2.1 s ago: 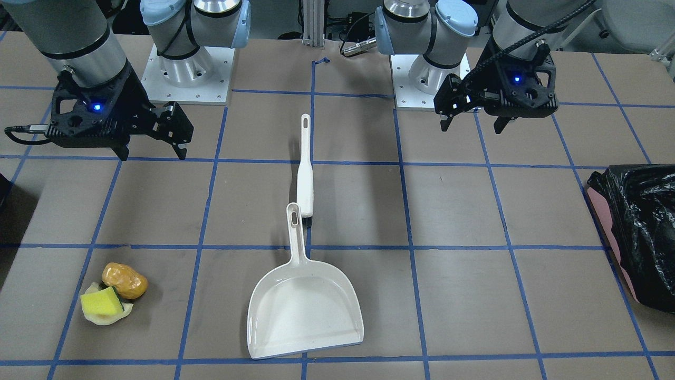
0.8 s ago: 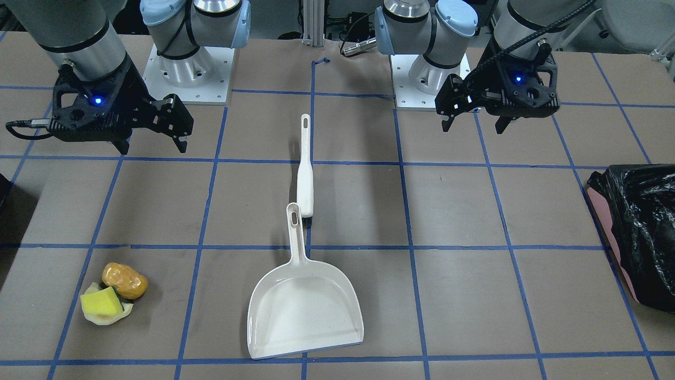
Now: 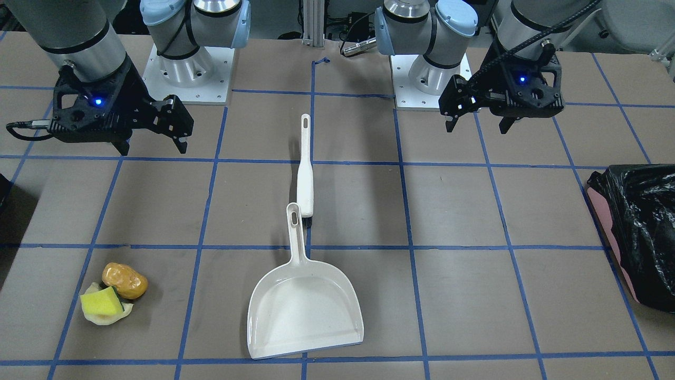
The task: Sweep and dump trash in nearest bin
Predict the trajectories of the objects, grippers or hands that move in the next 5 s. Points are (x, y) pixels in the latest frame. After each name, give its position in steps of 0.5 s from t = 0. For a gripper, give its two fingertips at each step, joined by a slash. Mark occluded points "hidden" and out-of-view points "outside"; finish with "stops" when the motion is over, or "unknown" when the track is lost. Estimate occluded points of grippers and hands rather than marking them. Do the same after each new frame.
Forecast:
white dustpan: (305, 299) (305, 299) (305, 299) (305, 299) (305, 299) (305, 299) (305, 299) (309, 298) (313, 298) (291, 300) (227, 307)
robot's left gripper: (500, 130)/(451, 130) (496, 138)/(448, 137) (459, 145)/(413, 140) (401, 137)/(359, 130) (355, 136)/(317, 127) (338, 132)/(303, 125) (326, 134)/(294, 128) (318, 133)/(290, 128) (313, 131)/(295, 128) (309, 130)/(298, 129) (312, 124)/(301, 124)
robot's right gripper: (184, 151)/(131, 153) (203, 177)/(151, 180) (261, 216)/(212, 222) (290, 245)/(243, 252) (310, 242)/(267, 252) (316, 230)/(277, 242) (316, 225)/(283, 237) (312, 225)/(281, 235) (304, 228)/(289, 232) (298, 230)/(283, 234) (237, 238)/(220, 243)

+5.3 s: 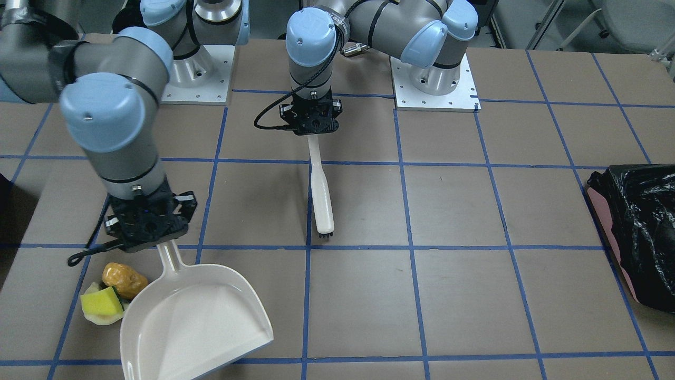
white dustpan: (192, 310) (123, 285) (56, 261) (34, 259) (24, 261) (33, 266) (42, 271) (48, 274) stops
white hand brush: (320, 183) (327, 207) (332, 230) (297, 252) (260, 270) (220, 279) (180, 289) (147, 292) (130, 283) (112, 273) (96, 265)
brown potato-like lump: (124, 281) (124, 281) (124, 281) (124, 281) (124, 281) (124, 281) (124, 281) (121, 277) (111, 266) (102, 255) (100, 246)
yellow sponge piece: (101, 303) (101, 303) (101, 303) (101, 303) (103, 303) (106, 304) (109, 305) (108, 304) (95, 297) (82, 289) (71, 276)
pale curved peel: (105, 309) (105, 309) (105, 309) (105, 309) (106, 310) (108, 312) (110, 314) (107, 315) (91, 313) (76, 311) (66, 312)
robot's left gripper: (317, 130)/(306, 132) (328, 150)/(317, 151) (327, 176)/(315, 178) (299, 197)/(286, 199) (251, 210)/(238, 211) (199, 224)/(186, 225) (175, 231)/(161, 231) (167, 236)/(154, 236) (158, 232)/(145, 232) (131, 216)/(117, 215) (110, 202)/(96, 201)
robot's right gripper: (174, 235)/(156, 242) (66, 221)/(48, 233) outside outside outside outside outside outside outside outside outside

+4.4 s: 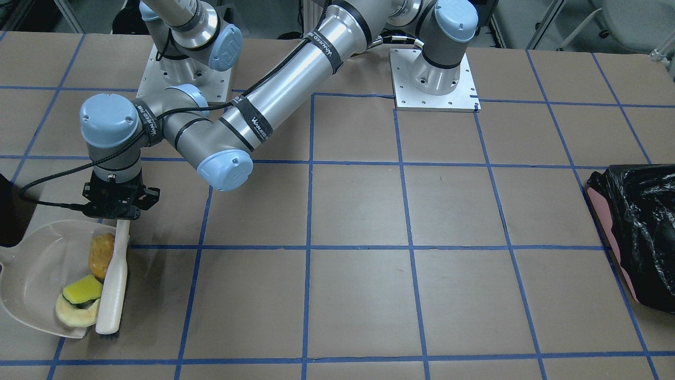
white dustpan: (49, 274) (52, 275) (57, 275) (52, 271) (39, 263) (25, 255) (9, 235) hidden hidden hidden hidden
white hand brush: (114, 274) (98, 266) (97, 259) (143, 249) (205, 230) (267, 210) (300, 190) (310, 181) stops
brown potato-like lump: (102, 255) (100, 247) (98, 243) (85, 242) (62, 236) (39, 231) (12, 216) hidden hidden hidden hidden
yellow sponge piece: (83, 290) (72, 278) (69, 270) (63, 269) (40, 266) (16, 262) hidden hidden hidden hidden hidden
pale curved peel: (77, 311) (67, 312) (65, 312) (60, 308) (40, 299) (19, 291) hidden hidden hidden hidden hidden
robot's left gripper: (134, 218)/(120, 218) (110, 204)/(96, 202) (120, 194)/(105, 192) (166, 206)/(152, 205) (235, 195)/(222, 194) (286, 155)/(274, 154) (314, 136)/(303, 134) (322, 129)/(311, 128) stops
robot's right gripper: outside outside outside outside (4, 236)/outside outside outside outside outside outside outside

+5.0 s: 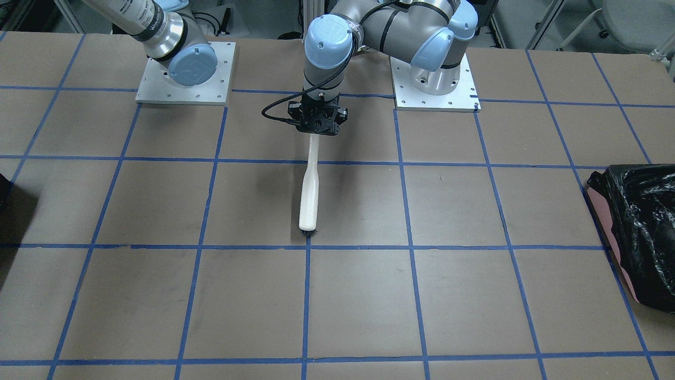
robot's left gripper: (321, 133)/(310, 132) (320, 134)/(309, 132) (320, 135)/(310, 133) (321, 135)/(311, 134) (323, 136)/(310, 134) (322, 137)/(305, 135) (332, 136)/(291, 131) (411, 153)/(362, 156) (507, 164)/(459, 171) (492, 151)/(445, 152) (505, 136)/(455, 136)

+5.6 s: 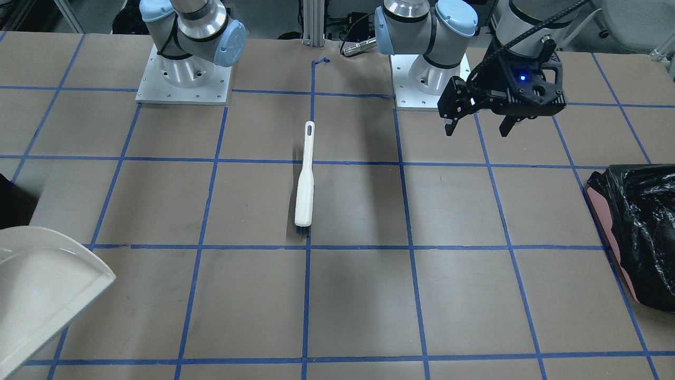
white dustpan: (23, 290) (108, 308) (192, 325) (248, 328) (276, 316) (304, 304) stops
robot's left gripper: (501, 134)/(451, 134) (488, 134)/(438, 133) (480, 134)/(430, 132) stops
robot's right gripper: outside (51, 238)/(28, 249) (187, 240)/(168, 245) (268, 254)/(250, 256) (307, 240)/(292, 242) (304, 234)/(289, 236) (303, 232)/(288, 234) (306, 231)/(291, 233) (307, 230)/(292, 231) (307, 229)/(291, 231) (317, 227)/(282, 229)

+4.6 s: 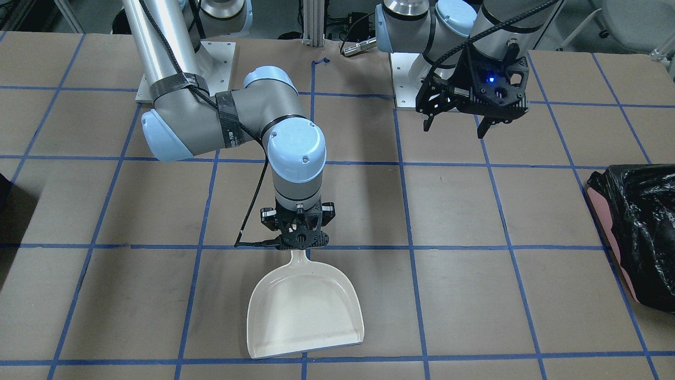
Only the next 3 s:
robot's right gripper: (308, 229)/(290, 231) (320, 226)/(279, 229) (314, 224)/(271, 228) (265, 215)/(216, 221) (216, 178)/(162, 183) (189, 151)/(132, 155) (180, 130)/(121, 132)

